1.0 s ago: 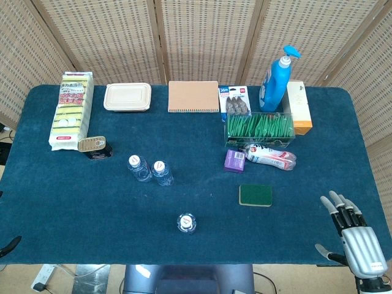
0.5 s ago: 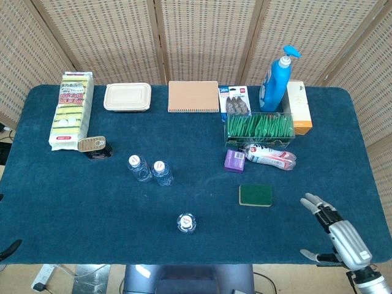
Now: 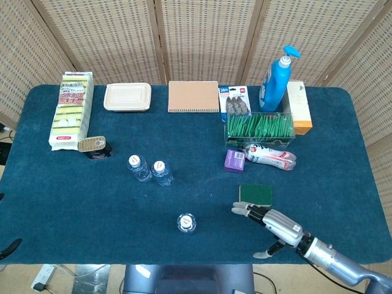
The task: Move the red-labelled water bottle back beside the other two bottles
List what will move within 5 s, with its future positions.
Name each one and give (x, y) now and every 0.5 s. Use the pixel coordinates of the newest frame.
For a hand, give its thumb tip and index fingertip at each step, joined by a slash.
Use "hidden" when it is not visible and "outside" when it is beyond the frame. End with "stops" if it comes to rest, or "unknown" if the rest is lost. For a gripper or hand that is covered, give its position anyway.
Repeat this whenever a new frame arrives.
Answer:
clear water bottle with white cap: (187, 224) (187, 224) (187, 224) (187, 224) (195, 217) (199, 194) (199, 177) (192, 178) (190, 177) (187, 178) (184, 178)
left robot hand: (21, 239)/(4, 194) (26, 237)/(12, 192) (26, 235)/(11, 190) (23, 235)/(7, 190) (24, 238)/(9, 191) (24, 241)/(10, 194) (24, 243)/(11, 196) stops
right robot hand: (254, 255)/(232, 209) (224, 248)/(203, 203) (202, 246)/(183, 201) (192, 241)/(178, 209) (194, 228)/(189, 208) (197, 204)/(195, 185) (197, 187)/(198, 167) (190, 187)/(192, 166) (186, 186)/(189, 165) (184, 186)/(187, 166) (181, 187)/(184, 165)

